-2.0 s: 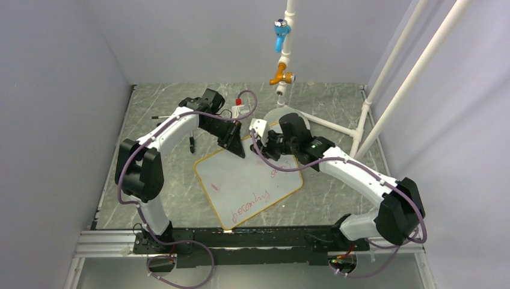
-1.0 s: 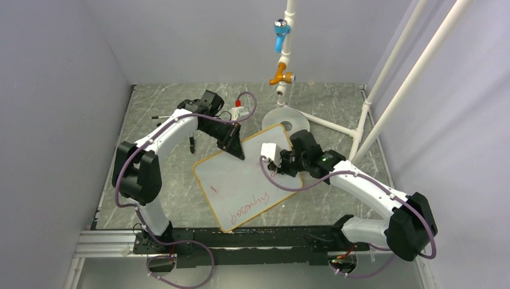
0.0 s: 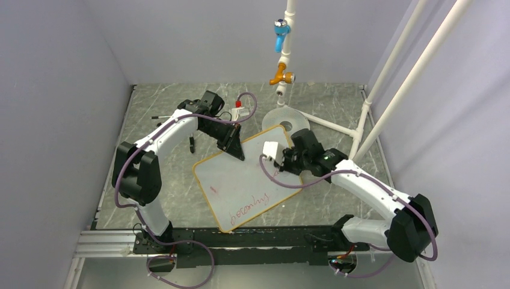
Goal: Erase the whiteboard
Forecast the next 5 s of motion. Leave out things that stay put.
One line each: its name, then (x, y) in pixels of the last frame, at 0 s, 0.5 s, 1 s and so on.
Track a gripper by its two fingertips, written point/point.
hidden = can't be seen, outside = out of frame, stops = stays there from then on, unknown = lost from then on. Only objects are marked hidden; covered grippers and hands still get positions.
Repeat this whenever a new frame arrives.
robot's right gripper: (281, 167)/(281, 166) (274, 180)/(274, 179) (280, 170)/(280, 169) (276, 179)/(276, 178) (276, 173)/(276, 172) (274, 179)/(274, 178) (276, 174)/(276, 173) (282, 166)/(282, 165) (276, 175)/(277, 174) (285, 162)/(285, 161) (282, 167)/(282, 166)

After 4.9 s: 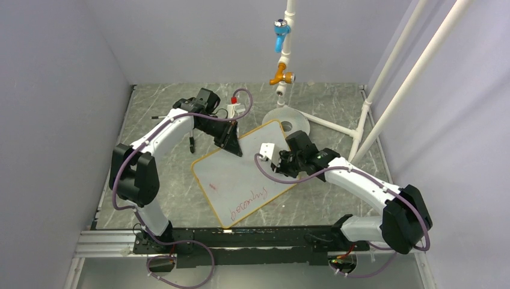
robot's right gripper: (280, 170)/(280, 169) (282, 168)/(282, 168) (282, 168)/(282, 168) (287, 161)/(288, 160) (289, 160)/(290, 159) (286, 169)/(286, 168) (291, 164)/(291, 163) (292, 163)/(293, 162) (289, 174)/(289, 173) (291, 160)/(292, 159) (294, 175)/(294, 174)

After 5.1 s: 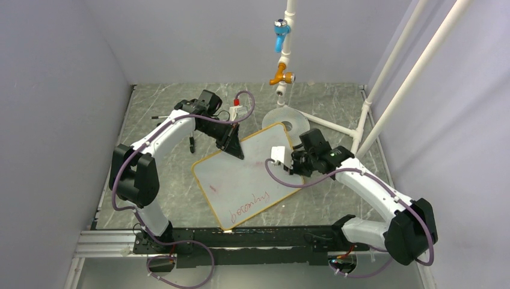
robot's right gripper: (293, 170)/(293, 169) (297, 170)/(297, 169) (291, 171)/(291, 170) (292, 173)/(292, 172) (293, 163)/(293, 162) (294, 175)/(294, 174) (286, 159)/(286, 159) (291, 174)/(291, 173) (289, 157)/(290, 156) (287, 176)/(287, 175) (289, 161)/(290, 160)

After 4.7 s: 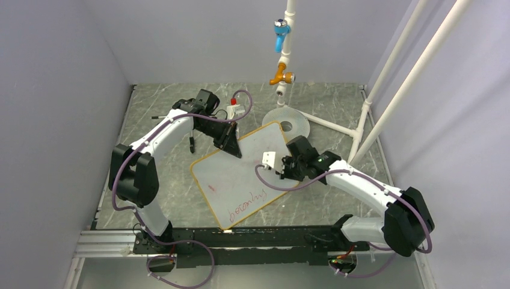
robot's right gripper: (288, 173)/(288, 172) (284, 172)/(284, 171) (262, 191)/(262, 191) (246, 200)/(246, 199) (250, 194)/(249, 193) (242, 215)/(241, 215) (233, 202)/(232, 201) (231, 213)/(231, 212) (235, 213)/(234, 212) (245, 199)/(244, 198) (236, 213)/(236, 212)

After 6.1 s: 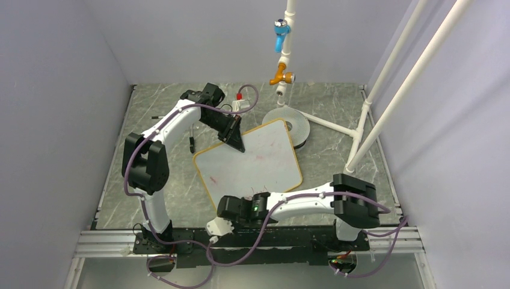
yellow-framed whiteboard: (250, 170) (249, 170) (249, 169) (248, 169) (247, 171) (247, 173) (247, 173) (246, 171) (246, 173) (241, 171) (240, 175)
robot's left gripper: (245, 150)/(245, 150) (245, 150)/(245, 150) (245, 150)/(245, 150) (244, 149)/(244, 149) (242, 154)/(242, 154) (241, 153)/(241, 153) (241, 154)/(241, 154) (240, 152)/(240, 152) (240, 154)/(240, 154) (234, 154)/(234, 154) (231, 159)/(231, 159)
robot's right gripper: (239, 211)/(239, 210) (233, 215)/(233, 214) (248, 211)/(247, 210) (262, 185)/(262, 184) (240, 212)/(239, 211) (252, 181)/(252, 180) (254, 211)/(253, 210) (253, 189)/(252, 188) (247, 207)/(247, 206) (258, 178)/(258, 177) (250, 202)/(250, 201)

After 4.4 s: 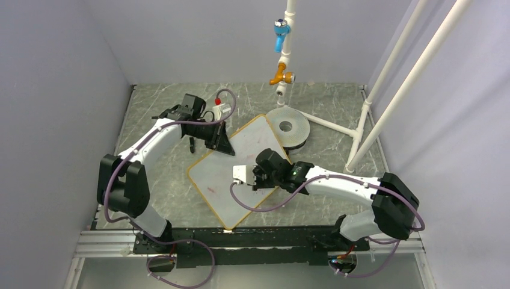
robot's right gripper: (258, 177)/(258, 176) (250, 202)/(250, 201) (260, 183)/(260, 182) (255, 202)/(255, 201) (263, 187)/(263, 186) (256, 199)/(256, 198) (262, 181)/(263, 180) (256, 195)/(256, 194) (266, 183)/(266, 182) (262, 197)/(262, 196) (269, 186)/(269, 185)

